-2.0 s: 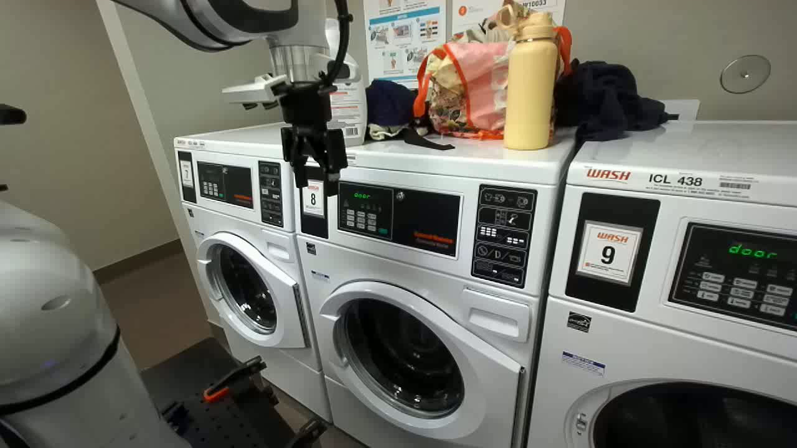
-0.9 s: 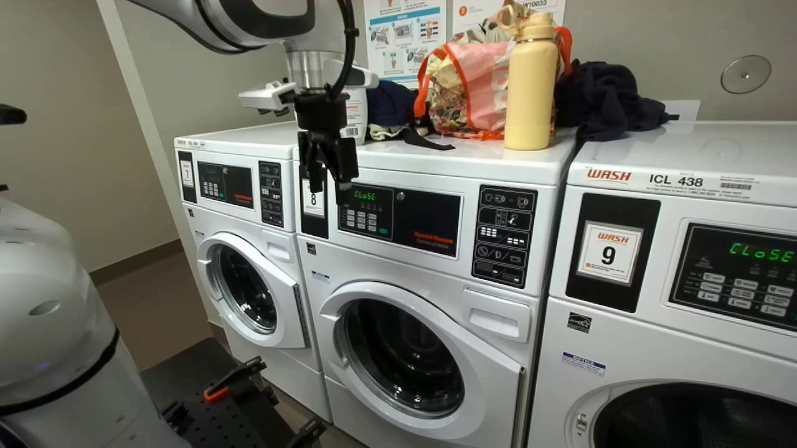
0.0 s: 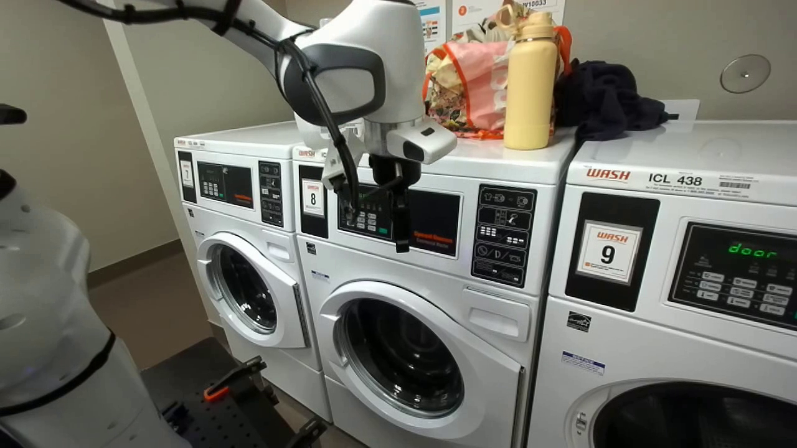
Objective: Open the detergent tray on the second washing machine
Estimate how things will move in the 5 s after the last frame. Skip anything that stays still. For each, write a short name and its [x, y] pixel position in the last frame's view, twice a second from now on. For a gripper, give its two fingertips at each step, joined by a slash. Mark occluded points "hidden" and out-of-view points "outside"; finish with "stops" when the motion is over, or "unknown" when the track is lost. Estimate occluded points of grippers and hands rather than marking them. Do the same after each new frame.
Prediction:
gripper: [405, 249]/[399, 219] [426, 275]/[427, 242] [437, 297]/[445, 261] [445, 308]/[458, 270] [456, 325]/[472, 287] [467, 330]/[483, 291] stops

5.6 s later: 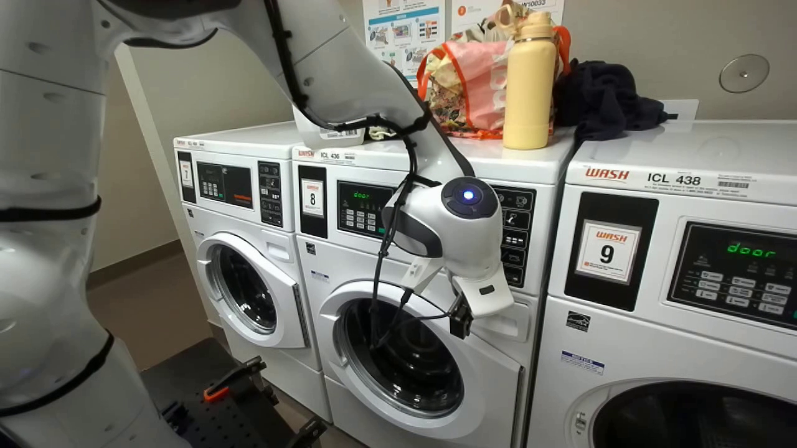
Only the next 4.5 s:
white detergent tray: [497, 315] [496, 315] [496, 316] [494, 319] [491, 326] [488, 330] [484, 335] stops
gripper: [465, 333]/[481, 297] [466, 334]/[481, 298] [464, 337]/[479, 301] [463, 338]/[479, 302] [451, 361]/[470, 325] [443, 370]/[464, 333] [441, 368]/[463, 332] [424, 384]/[449, 347] [422, 380]/[449, 342] [417, 373]/[447, 334]

